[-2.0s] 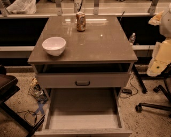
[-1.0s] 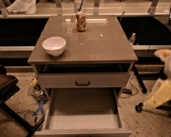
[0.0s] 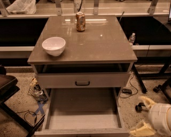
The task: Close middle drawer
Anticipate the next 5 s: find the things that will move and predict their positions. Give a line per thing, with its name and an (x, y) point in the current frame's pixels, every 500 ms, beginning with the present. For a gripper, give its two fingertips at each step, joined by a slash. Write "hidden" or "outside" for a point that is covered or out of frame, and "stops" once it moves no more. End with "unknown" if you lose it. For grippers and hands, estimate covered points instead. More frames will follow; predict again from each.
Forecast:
robot gripper: (139, 97)/(130, 132) (131, 114)/(126, 130) (127, 123)/(126, 126) (126, 123)/(126, 127) (126, 125)/(125, 128) (125, 127)/(124, 130) (125, 130)/(124, 132) (124, 133)/(123, 135) (123, 136)/(123, 136) (121, 136)/(121, 136) (118, 134)/(118, 136)

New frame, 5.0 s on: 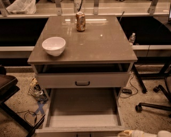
gray drawer with black handle: (83, 110) (83, 103) (83, 96) (83, 94) (83, 93) (83, 90) (83, 87) (83, 85) stops
robot gripper: (118, 134)/(118, 136) (112, 125)/(112, 127) (107, 117)/(107, 119) (105, 113)/(105, 115) (103, 110)/(103, 112) (104, 106)/(104, 108) (104, 102)/(104, 104) (101, 100)/(101, 102) (102, 102)/(102, 104) (109, 102)/(109, 104) (117, 95)/(117, 98)

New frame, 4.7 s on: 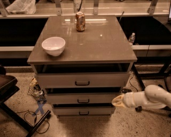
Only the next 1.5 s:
robot gripper: (112, 101)/(112, 104) (120, 92)/(120, 95) (128, 83)/(128, 86) (134, 77)/(134, 80)

